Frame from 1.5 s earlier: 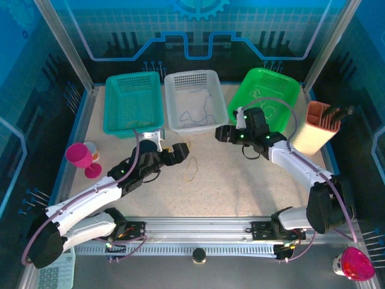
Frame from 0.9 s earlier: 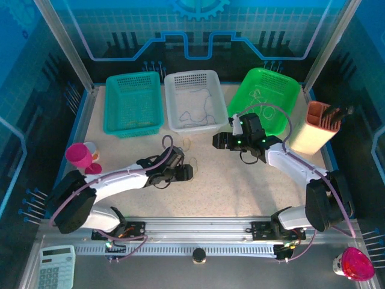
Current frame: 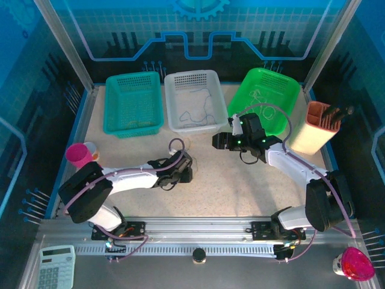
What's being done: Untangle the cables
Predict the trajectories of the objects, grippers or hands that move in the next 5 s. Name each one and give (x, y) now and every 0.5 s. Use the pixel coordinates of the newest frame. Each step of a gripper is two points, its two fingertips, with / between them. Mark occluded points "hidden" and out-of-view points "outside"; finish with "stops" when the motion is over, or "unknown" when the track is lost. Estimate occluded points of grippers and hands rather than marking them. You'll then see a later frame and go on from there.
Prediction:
thin yellow cable: (192, 168) (198, 158) (204, 147) (208, 139) (205, 128) (201, 120) (198, 119) (196, 117) (187, 115) (157, 103) (139, 103)
robot's left gripper: (183, 174)/(189, 174) (186, 172)/(186, 172) (201, 146)/(201, 146) (204, 138)/(204, 138) (199, 123)/(200, 123) (198, 117)/(198, 117) (198, 112)/(198, 111) (198, 111)/(198, 111) (178, 95)/(179, 95) (148, 86)/(148, 86) (128, 88)/(129, 88)
robot's right gripper: (213, 141)/(225, 142) (212, 140)/(223, 140) (207, 136)/(216, 131) (218, 125)/(225, 121) (218, 125)/(224, 120) (212, 127)/(217, 121) (202, 117)/(207, 111) (195, 115)/(196, 115) (199, 127)/(199, 127) (196, 141)/(199, 140) (196, 147)/(202, 145)

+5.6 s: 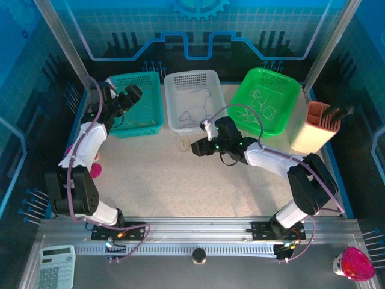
thin yellow cable: (185, 144) (185, 144) (185, 144) (185, 144) (187, 145) (188, 140) (188, 136) (189, 133) (190, 129) (192, 126) (193, 125)
robot's left gripper: (127, 102)/(139, 91) (134, 116)/(147, 105) (139, 130)/(151, 119) (142, 133)/(154, 122) (142, 133)/(155, 122) (151, 134)/(165, 126) (172, 126)/(183, 128) (189, 131)/(196, 134) (194, 143)/(196, 144) stops
robot's right gripper: (192, 147)/(200, 143) (188, 150)/(197, 146) (190, 148)/(197, 145) (191, 142)/(193, 141) (196, 145)/(196, 145) (198, 134)/(198, 134) (196, 129)/(196, 129) (196, 129)/(197, 129) (198, 120)/(198, 120) (203, 113)/(203, 113) (203, 112)/(203, 112)

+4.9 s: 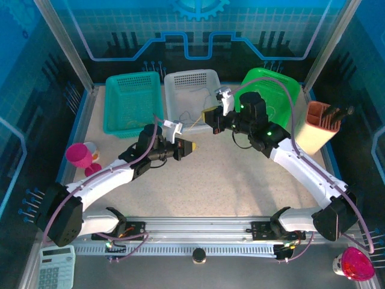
thin yellow cable: (193, 125) (194, 125) (192, 132) (191, 139) (178, 133) (160, 122) (143, 112) (142, 120) (143, 123) stops
robot's left gripper: (195, 145)/(195, 145) (190, 146)/(197, 148) (180, 132)/(190, 140) (187, 125)/(195, 131) (194, 127)/(196, 128) (179, 117)/(179, 117) (142, 99)/(143, 99) (133, 109)/(148, 103) (130, 103)/(147, 97) (132, 127)/(151, 126) (118, 136)/(140, 135)
robot's right gripper: (203, 113)/(203, 113) (205, 107)/(205, 107) (204, 110)/(205, 110) (198, 119)/(199, 119) (195, 121)/(195, 120) (200, 121)/(208, 113) (208, 131)/(220, 123) (220, 132)/(233, 125) (222, 133)/(237, 127) (231, 131)/(252, 128) (253, 137)/(275, 136)

